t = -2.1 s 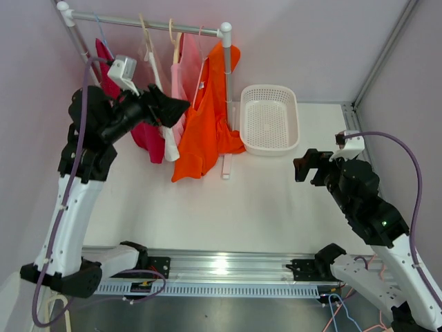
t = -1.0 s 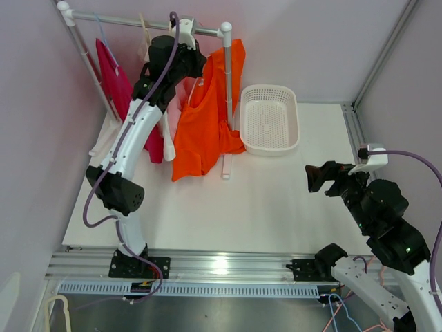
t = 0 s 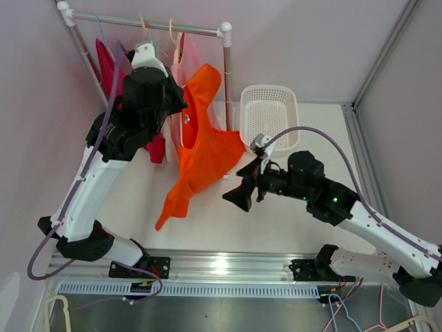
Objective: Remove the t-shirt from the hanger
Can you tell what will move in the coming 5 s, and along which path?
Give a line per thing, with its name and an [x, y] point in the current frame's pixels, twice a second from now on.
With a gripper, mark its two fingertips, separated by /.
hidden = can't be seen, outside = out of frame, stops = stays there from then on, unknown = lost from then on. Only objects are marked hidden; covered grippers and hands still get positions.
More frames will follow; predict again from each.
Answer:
orange t-shirt: [201, 148] [204, 158] [207, 155] [207, 157] [199, 187] [206, 186] [211, 182] [220, 164] [252, 88] [275, 109] [274, 142]
pink wire hanger: [181, 114] [183, 129] [186, 136] [188, 142] [183, 156] [172, 172] [153, 196] [142, 207] [157, 189] [164, 168] [178, 131]
pink t-shirt: [192, 104] [193, 105] [193, 105] [193, 106] [195, 108] [195, 109] [195, 110] [195, 111] stops
white perforated basket: [269, 119] [269, 119] [269, 121] [269, 126] [266, 133] [265, 137] stops
robot's left gripper: [180, 90]/[180, 90] [180, 108]/[180, 108] [183, 106]/[183, 106] [175, 119]/[175, 119] [195, 136]/[195, 136] [185, 128]/[185, 128] [142, 190]/[142, 190] [136, 190]/[136, 190] [158, 172]/[158, 172] [176, 128]/[176, 128] [185, 98]/[185, 98]
robot's right gripper: [223, 194]/[237, 172] [181, 206]/[192, 182] [190, 225]/[190, 225] [186, 212]/[187, 212] [152, 229]/[152, 228] [191, 225]/[191, 225] [228, 166]/[228, 166] [230, 119]/[230, 119] outside [269, 74]/[269, 74] [261, 129]/[285, 133]

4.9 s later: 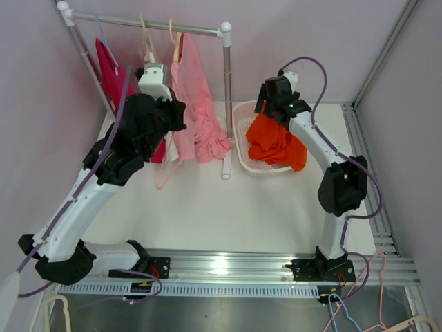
pink wire hanger: [173, 142] [190, 104] [206, 75] [215, 72] [216, 70] [214, 72] [218, 70] [213, 73] [218, 69] [212, 80] [214, 80]
pink t-shirt: [197, 113] [197, 113] [197, 113] [197, 113] [197, 113] [197, 113] [197, 113] [196, 108] [190, 106] [178, 125] [180, 143]
cream yellow hanger: [177, 66] [177, 66] [177, 66] [177, 66] [177, 66] [177, 66] [177, 65] [178, 59] [171, 57] [156, 79] [158, 108]
robot's left gripper: [184, 104]/[184, 104] [193, 74]/[193, 74] [210, 49]/[210, 49] [211, 60]/[216, 61] [152, 37]/[169, 35] [163, 55]/[183, 53] [168, 43]/[180, 42] [178, 43]/[178, 43] [170, 40]/[170, 40] [155, 58]/[155, 57] [155, 99]/[155, 99]
robot's right gripper: [263, 109]/[282, 114] [277, 117]/[304, 123] [278, 130]/[304, 133] [276, 131]/[302, 133] [274, 135]/[300, 137] [276, 135]/[302, 137] [279, 133]/[305, 135] [283, 132]/[309, 134] [274, 134]/[299, 134] [224, 175]/[240, 156] [165, 205]/[176, 178]

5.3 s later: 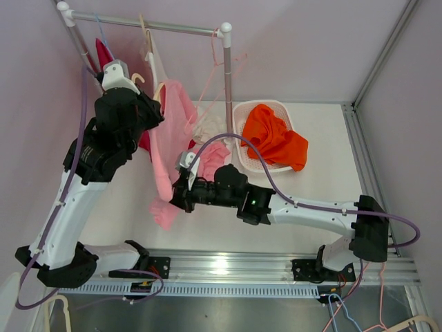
pink t-shirt: [181, 154] [177, 166] [179, 176] [195, 187] [223, 172] [256, 143] [280, 94] [265, 105] [259, 127] stops
cream yellow hanger: [159, 126] [157, 135] [143, 164] [125, 210] [141, 208] [153, 195] [162, 167] [160, 164] [138, 153] [154, 117] [171, 91]
robot's left gripper: [156, 104]/[157, 103] [166, 88]/[166, 88] [156, 136]/[156, 136] [146, 191]/[147, 191] [143, 213]/[144, 213] [163, 179]/[163, 179] [166, 132]/[167, 132] [171, 139]/[172, 139] [141, 149]/[141, 149] [153, 91]/[154, 91] [182, 68]/[182, 68]
robot's right gripper: [158, 197]/[158, 196] [158, 248]/[158, 248] [194, 198]/[194, 198] [229, 170]/[229, 170] [267, 149]/[267, 149] [287, 35]/[287, 35] outside [281, 84]/[282, 84] [270, 126]/[294, 131] [277, 123]/[301, 129] [288, 114]/[314, 120]

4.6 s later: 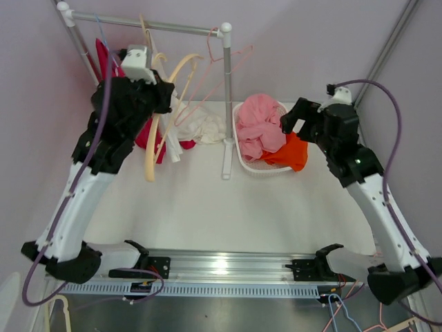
pink wire hanger: [214, 75] [213, 75] [215, 73] [214, 73] [218, 74] [218, 71] [222, 74] [224, 75] [218, 70] stops
cream yellow hanger: [168, 107] [173, 85] [184, 76] [192, 72] [203, 69] [207, 69] [208, 75] [215, 76] [221, 73] [223, 70] [219, 72]
robot's left gripper: [170, 84]/[171, 84] [179, 58]/[180, 58] [191, 53]/[192, 54] [202, 47]/[202, 47] [213, 49]/[213, 49] [214, 49]/[215, 49] [208, 50]/[223, 53] [171, 33]/[192, 34] [149, 49]/[167, 47] [150, 46]/[157, 44] [148, 37]/[148, 37]
robot's right gripper: [283, 117]/[308, 124] [285, 118]/[310, 124] [286, 119]/[311, 124] [286, 122]/[312, 127] [287, 123]/[313, 128] [288, 125]/[313, 129] [288, 126]/[313, 130] [282, 131]/[307, 135] [280, 133]/[304, 136] [281, 130]/[306, 133] [281, 129]/[305, 132]

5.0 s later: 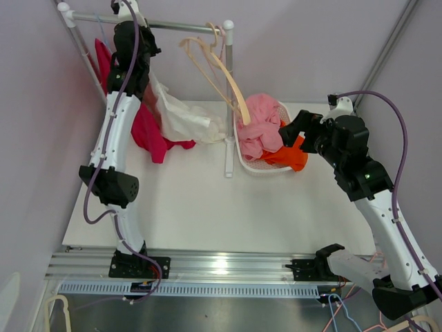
cream yellow hanger: [218, 73] [220, 76] [209, 76] [206, 73] [206, 71] [205, 70] [206, 71] [202, 72] [202, 74] [204, 75] [206, 75]
white t-shirt: [177, 111] [173, 111] [175, 112] [176, 113] [178, 113] [175, 110] [171, 103] [170, 103] [159, 132] [155, 145] [160, 146]
beige hanger: hidden hidden hidden hidden hidden hidden [157, 52] [155, 55] [139, 91] [136, 108] [143, 111]
robot's left gripper: [148, 36]/[148, 36] [144, 24]/[147, 23] [130, 38]/[146, 32] [130, 37]/[146, 31] [138, 40]/[146, 38] [138, 37]/[138, 37] [155, 35]/[155, 35] [156, 32]/[156, 32] [140, 71]/[140, 71] [135, 83]/[135, 83] [138, 83]/[138, 83]
robot's right gripper: [280, 129]/[305, 132] [277, 130]/[301, 133] [276, 130]/[299, 133] [276, 129]/[300, 131] [279, 126]/[303, 129] [278, 126]/[302, 128] [278, 126]/[302, 128] [269, 131]/[291, 130] [185, 196]/[194, 171] [137, 213]/[140, 182] [127, 212]/[127, 210]

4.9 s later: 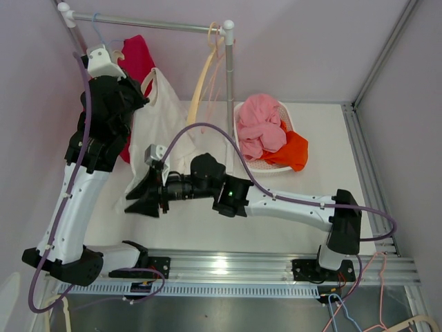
cream yellow hanger: [205, 75] [209, 76] [210, 76] [209, 76] [215, 77] stops
white t-shirt: [159, 144] [164, 151] [166, 155] [167, 156] [165, 165] [164, 169] [179, 173] [186, 179] [268, 165] [310, 108] [287, 80]
beige hanger: [142, 111] [143, 112] [145, 113] [146, 114] [150, 110] [148, 107] [125, 174] [115, 201] [131, 186] [141, 161] [145, 129]
crimson t-shirt: [130, 100] [129, 100] [129, 100] [129, 100] [126, 100] [126, 101] [128, 105] [128, 107] [135, 110] [137, 111] [138, 111]
robot's left gripper: [137, 82]/[137, 82] [137, 84]/[137, 84] [138, 84]/[138, 84] [138, 84]/[138, 84] [151, 73]/[151, 73] [143, 63]/[143, 63] [135, 136]/[135, 136] [109, 162]/[109, 162] [147, 145]/[147, 145] [145, 125]/[145, 125] [140, 95]/[140, 95]
robot's right gripper: [124, 210]/[126, 198] [132, 230]/[140, 201] [148, 220]/[164, 190] [148, 192]/[148, 192] [155, 249]/[156, 248] [153, 249]/[154, 249] [187, 187]/[187, 187] [204, 204]/[204, 204] [288, 138]/[288, 138] outside outside

